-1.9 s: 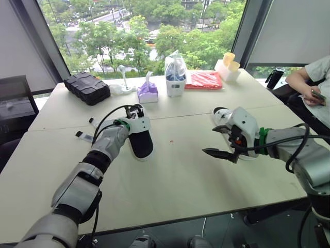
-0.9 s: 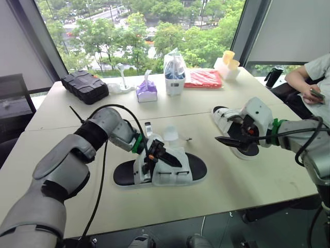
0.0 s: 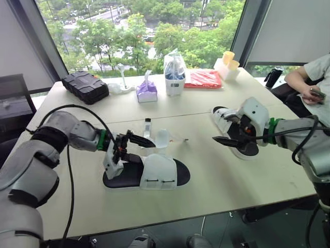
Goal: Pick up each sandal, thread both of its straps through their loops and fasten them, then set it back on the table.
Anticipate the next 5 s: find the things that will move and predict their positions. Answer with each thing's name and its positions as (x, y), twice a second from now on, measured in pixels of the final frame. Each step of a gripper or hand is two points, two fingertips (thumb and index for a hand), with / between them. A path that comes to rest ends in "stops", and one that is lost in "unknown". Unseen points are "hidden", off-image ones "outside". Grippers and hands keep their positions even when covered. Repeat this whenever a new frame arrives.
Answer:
white sandal with black insole: (147, 172) (146, 171) (144, 171) (144, 171) (143, 171) (142, 171) (142, 172) (142, 173) stops
left gripper: (156, 146)/(150, 163) (143, 141)/(142, 156) (130, 135)/(134, 149) (127, 134)/(135, 146) (127, 133)/(138, 145) (127, 137)/(138, 150) (132, 153)/(138, 167) (136, 166)/(139, 182) (135, 164)/(140, 179) (126, 151)/(132, 164) (136, 142)/(138, 151)
right gripper: (224, 118)/(212, 138) (210, 130)/(202, 145) (195, 142)/(192, 152) (184, 156)/(183, 162) (173, 166)/(173, 171) (164, 166)/(164, 171) (161, 164)/(162, 168) (159, 162)/(160, 166) (162, 167)/(163, 171) (159, 170)/(160, 175) (159, 170)/(159, 175)
person's hand: (319, 92)/(322, 100) (315, 92)/(318, 100) (311, 92)/(314, 100) (310, 93)/(312, 101) (310, 94)/(312, 101) (308, 93)/(310, 101) (308, 93)/(310, 101) (308, 93)/(310, 101) (307, 94)/(309, 102) (302, 93)/(305, 101) (302, 94)/(305, 102)

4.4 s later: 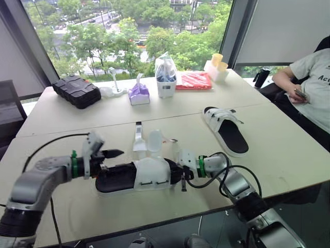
left gripper: (124, 152)/(131, 166) (134, 144)/(137, 153) (144, 135)/(143, 141) (147, 127)/(144, 131) (146, 126)/(144, 129) (149, 118)/(147, 120) (150, 135)/(150, 137) (152, 164)/(151, 166) (140, 173)/(137, 191) (122, 172)/(118, 204) (117, 159)/(124, 171)

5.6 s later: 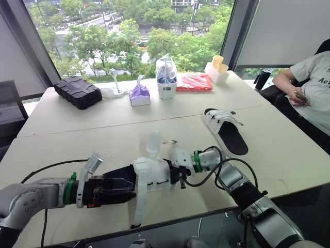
left gripper: (133, 184)/(137, 195) (138, 194)/(142, 202) (144, 204)/(147, 209) (149, 194)/(150, 197) (152, 154)/(152, 156) (150, 155)/(150, 157) (150, 164)/(149, 165) (152, 171)/(152, 173) (155, 179)/(155, 181) (151, 183)/(153, 190) (146, 185)/(150, 200)

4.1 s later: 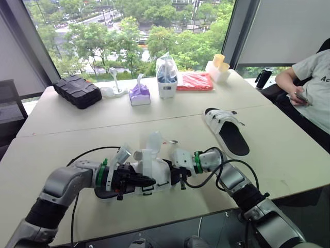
left gripper: (156, 180)/(156, 182) (150, 183)/(153, 192) (145, 186)/(150, 202) (139, 189)/(146, 212) (134, 192)/(139, 217) (136, 194)/(140, 221) (145, 195)/(150, 222) (150, 202)/(155, 223) (151, 217)/(154, 225) (150, 234)/(152, 237) (154, 193)/(156, 195)

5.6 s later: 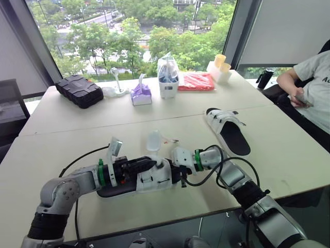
white sandal with black insole: (140, 176) (140, 176) (140, 176) (140, 176) (140, 174) (141, 171) (142, 169) stops
left gripper: (157, 161)/(156, 163) (145, 132)/(144, 135) (147, 135)/(146, 140) (148, 138)/(147, 142) (145, 131)/(145, 134) (144, 121)/(145, 124) (143, 124)/(144, 128) (141, 134)/(142, 137) (145, 130)/(146, 133) (149, 125)/(150, 128) (150, 125)/(151, 128)
person's hand: (303, 93)/(305, 105) (303, 93)/(305, 105) (302, 93)/(305, 105) (302, 93)/(305, 105) (303, 95)/(305, 105) (304, 94)/(306, 105) (305, 94)/(307, 106) (307, 94)/(309, 106) stops

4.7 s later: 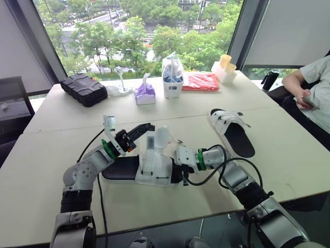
left gripper: (151, 123)/(152, 127) (149, 126)/(150, 130) (147, 132)/(147, 135) (146, 138)/(144, 142) (128, 134)/(139, 141) (141, 130)/(143, 133) (151, 145)/(151, 147) (145, 149)/(146, 151) (144, 145)/(145, 147) (151, 137)/(151, 139) (162, 145)/(162, 146)

